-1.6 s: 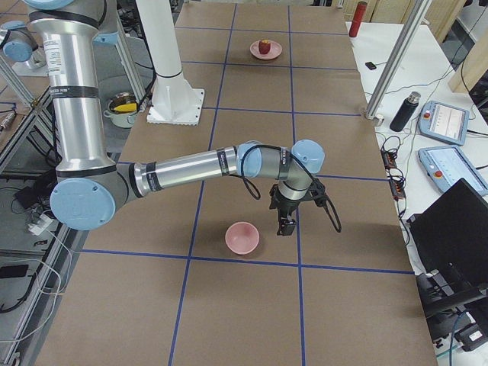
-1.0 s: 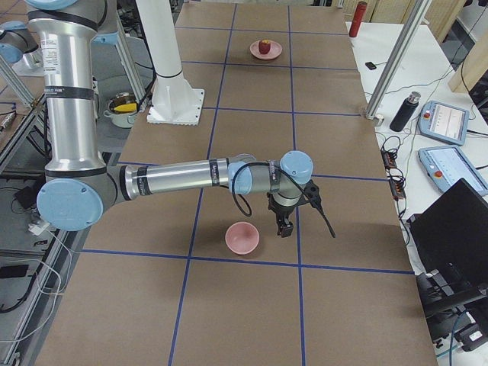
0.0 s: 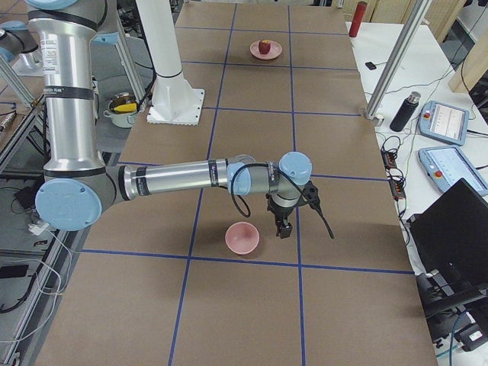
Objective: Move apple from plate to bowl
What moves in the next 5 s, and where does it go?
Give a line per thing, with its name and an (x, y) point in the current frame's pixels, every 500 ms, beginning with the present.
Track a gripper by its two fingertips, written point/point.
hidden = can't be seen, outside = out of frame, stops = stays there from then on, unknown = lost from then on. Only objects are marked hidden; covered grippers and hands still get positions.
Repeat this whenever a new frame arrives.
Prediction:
pink bowl: (242, 238) (242, 238) (242, 238) (242, 238) (242, 237) (253, 200) (271, 147) (280, 112) (275, 109) (271, 106) (273, 106)
robot's left gripper: outside/(275, 5) outside/(275, 4) outside/(275, 4) outside/(276, 4) outside/(275, 4) outside/(275, 5) (278, 2)/(276, 7) (278, 4)/(276, 9) (272, 15)/(272, 19) (262, 24)/(263, 29) (257, 32)/(257, 38)
robot's right gripper: (269, 211)/(278, 234) (260, 221)/(267, 244) (249, 237)/(257, 259) (243, 244)/(250, 265) (243, 248)/(246, 257) (254, 232)/(254, 232) (276, 169)/(276, 169) (276, 115)/(276, 115) (266, 110)/(266, 111) (267, 114)/(267, 115) (269, 113)/(269, 114)

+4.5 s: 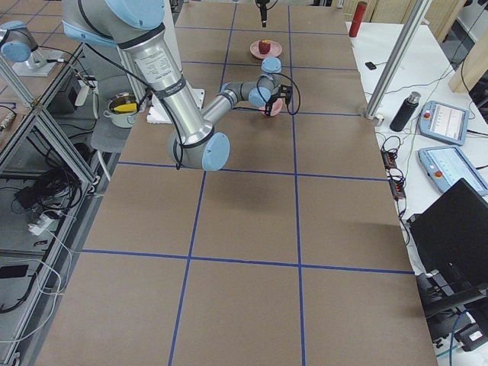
red apple: (265, 47) (265, 47) (265, 47) (265, 47) (265, 47) (266, 49) (268, 52) (271, 63) (273, 88) (273, 97) (272, 100)
robot's left gripper: (263, 23)/(263, 28) (257, 31)/(257, 37) (255, 35)/(255, 42) (257, 39)/(258, 47) (260, 44)/(261, 52) (261, 47)/(262, 54) (262, 47)/(263, 53) (265, 62)/(268, 69) (268, 89)/(271, 98) (267, 98)/(270, 107) (265, 97)/(268, 106)
robot's right gripper: (267, 115)/(267, 115) (269, 113)/(269, 114) (272, 105)/(270, 113) (275, 102)/(272, 116) (275, 103)/(271, 117) (274, 103)/(270, 117) (272, 106)/(269, 121) (267, 134)/(264, 151) (265, 157)/(264, 175) (266, 163)/(265, 181) (266, 163)/(265, 181)

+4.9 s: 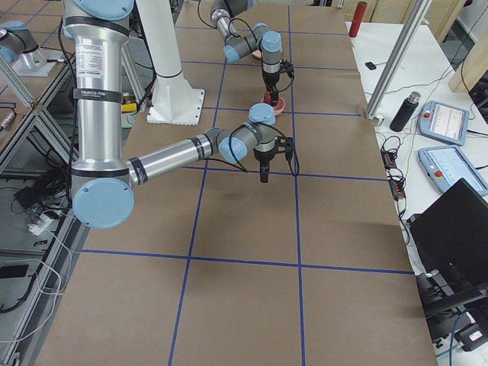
robot's left gripper: (265, 96)/(268, 106) (266, 98)/(269, 108) (266, 100)/(270, 110) (268, 99)/(272, 110) (271, 91)/(275, 100) (260, 52)/(261, 61) (266, 26)/(261, 36) (274, 16)/(269, 24) (279, 13)/(274, 19) (279, 10)/(274, 16) (276, 10)/(271, 15)
robot's right gripper: (266, 163)/(265, 181) (266, 165)/(266, 183) (266, 165)/(265, 184) (266, 164)/(265, 183) (265, 162)/(265, 181) (267, 165)/(266, 184) (277, 189)/(277, 212) (286, 209)/(288, 233) (297, 200)/(299, 224) (293, 199)/(296, 223) (288, 197)/(291, 221)

